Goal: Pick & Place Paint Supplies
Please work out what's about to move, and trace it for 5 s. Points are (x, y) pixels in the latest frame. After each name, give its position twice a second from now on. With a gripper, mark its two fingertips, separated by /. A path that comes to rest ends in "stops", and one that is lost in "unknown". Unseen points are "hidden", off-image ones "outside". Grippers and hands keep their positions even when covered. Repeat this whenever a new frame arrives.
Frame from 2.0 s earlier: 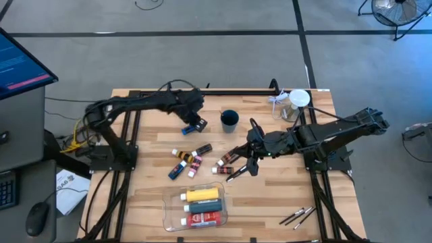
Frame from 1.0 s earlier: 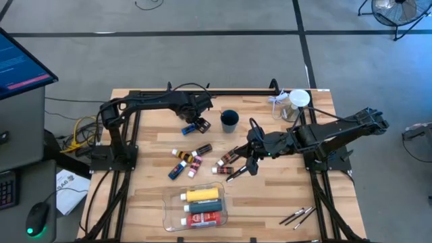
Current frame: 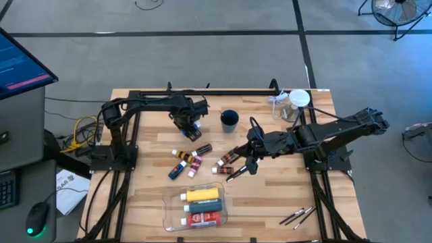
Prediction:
bright blue paint bottle: (191, 128) (191, 128) (192, 126) (195, 118) (200, 112) (203, 115) (205, 116) (205, 119) (206, 121) (227, 134) (232, 163)
robot's left gripper: (184, 130)/(189, 135) (187, 130)/(192, 135) (184, 136)/(187, 138) (191, 125)/(194, 126) (203, 120)/(204, 122) (210, 125)/(210, 127) (211, 125)/(211, 126) (211, 128)/(211, 129) (211, 131)/(211, 133) (198, 144)/(197, 147) (210, 143)/(209, 146)
robot's right gripper: (234, 152)/(234, 152) (234, 153)/(234, 153) (235, 153)/(235, 153) (234, 152)/(234, 152) (232, 123)/(232, 123) (219, 126)/(219, 122) (211, 124)/(210, 119) (200, 128)/(199, 122) (201, 128)/(201, 126) (223, 141)/(224, 139) (229, 169)/(229, 166)

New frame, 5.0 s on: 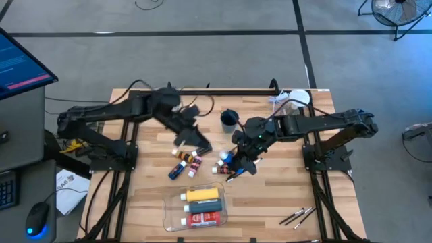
bright blue paint bottle: (232, 163) (227, 161) (226, 158) (225, 155) (223, 152) (220, 149) (204, 153) (186, 177) (183, 206) (178, 216) (177, 219)
robot's left gripper: (210, 143)/(209, 146) (220, 150)/(219, 153) (221, 150)/(220, 153) (222, 150)/(222, 154) (222, 151)/(222, 153) (223, 149)/(223, 151) (203, 144)/(204, 147) (181, 186)/(183, 190) (177, 207)/(179, 212) (172, 215)/(174, 219) (175, 219)/(176, 223)
robot's right gripper: (229, 169)/(229, 166) (222, 167)/(222, 164) (221, 161)/(221, 158) (219, 158)/(219, 155) (219, 157)/(219, 155) (219, 159)/(219, 155) (217, 163)/(217, 155) (222, 176)/(220, 168) stops

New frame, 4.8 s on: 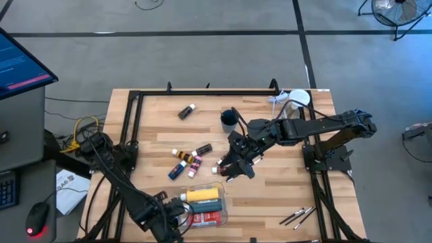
robot's left gripper: (175, 217)/(177, 222) (173, 222)/(174, 227) (174, 222)/(175, 227) (175, 221)/(175, 230) (175, 222)/(176, 231) (185, 207)/(187, 218) (182, 153)/(187, 160) (174, 153)/(179, 157) (169, 169)/(172, 175) stops
robot's right gripper: (222, 175)/(220, 166) (222, 175)/(220, 166) (221, 173)/(220, 164) (221, 173)/(219, 164) (221, 173)/(220, 164) (221, 173)/(220, 164) (221, 172)/(220, 163) (214, 147)/(215, 141) (212, 140)/(215, 135) stops

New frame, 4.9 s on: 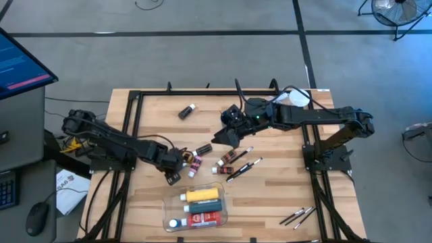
navy blue paint bottle: (178, 170) (181, 159) (185, 149) (188, 140) (189, 136) (189, 135) (189, 134) (192, 136) (197, 142) (201, 147) (208, 158)
robot's left gripper: (171, 168)/(174, 174) (172, 171)/(173, 174) (185, 162)/(186, 163) (191, 145)/(191, 146) (193, 143)/(193, 144) (193, 144)/(193, 145) (193, 141)/(193, 142) (199, 138)/(199, 139) (201, 138)/(201, 139) (192, 138)/(189, 140) (183, 157)/(182, 161)
robot's right gripper: (212, 141)/(214, 136) (212, 143)/(214, 138) (211, 148)/(212, 142) (204, 139)/(204, 132) (192, 142)/(194, 135) (192, 135)/(196, 128) (192, 133)/(195, 127) (192, 132)/(195, 126) (193, 131)/(194, 128) (195, 140)/(197, 136) (204, 160)/(206, 156)

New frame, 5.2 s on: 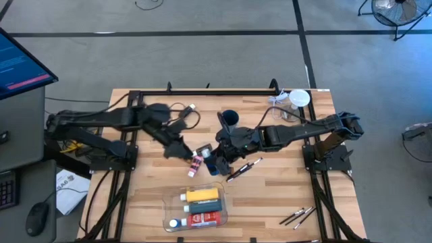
navy blue paint bottle: (210, 163) (211, 167) (211, 165) (211, 164) (212, 164) (212, 164) (192, 157) (174, 193) (182, 210) hidden hidden
robot's left gripper: (193, 155)/(193, 158) (205, 153)/(205, 156) (207, 155)/(206, 159) (208, 155)/(207, 159) (210, 158)/(209, 162) (209, 159)/(209, 160) (190, 152)/(190, 154) (175, 190)/(176, 194) (181, 203)/(183, 205) (170, 204)/(173, 207) (173, 210)/(176, 212)
robot's right gripper: (205, 161)/(206, 157) (205, 165)/(207, 161) (205, 163)/(207, 159) (205, 161)/(206, 157) (205, 160)/(207, 156) (205, 161)/(207, 156) (202, 166)/(204, 158) (209, 175)/(208, 166) (220, 193)/(217, 183) (223, 199)/(220, 188) (224, 199)/(219, 188)

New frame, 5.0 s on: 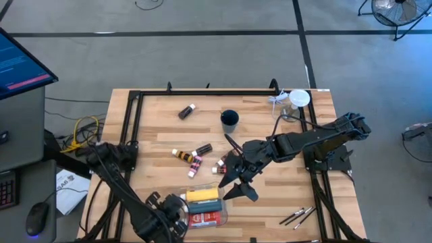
robot's left gripper: (173, 210)/(176, 212) (174, 212)/(176, 215) (173, 213)/(177, 217) (171, 211)/(179, 219) (171, 209)/(178, 218) (173, 202)/(181, 211) (186, 162)/(193, 168) (190, 134)/(196, 141) (197, 127)/(201, 135) (203, 142)/(203, 147) (199, 140)/(198, 144)
robot's right gripper: (224, 199)/(219, 188) (224, 199)/(219, 188) (224, 200)/(219, 189) (224, 200)/(219, 189) (224, 199)/(219, 188) (222, 195)/(218, 185) (224, 196)/(219, 185) (215, 157)/(213, 150) (211, 141)/(213, 135) (228, 132)/(233, 124) (227, 134)/(231, 126)

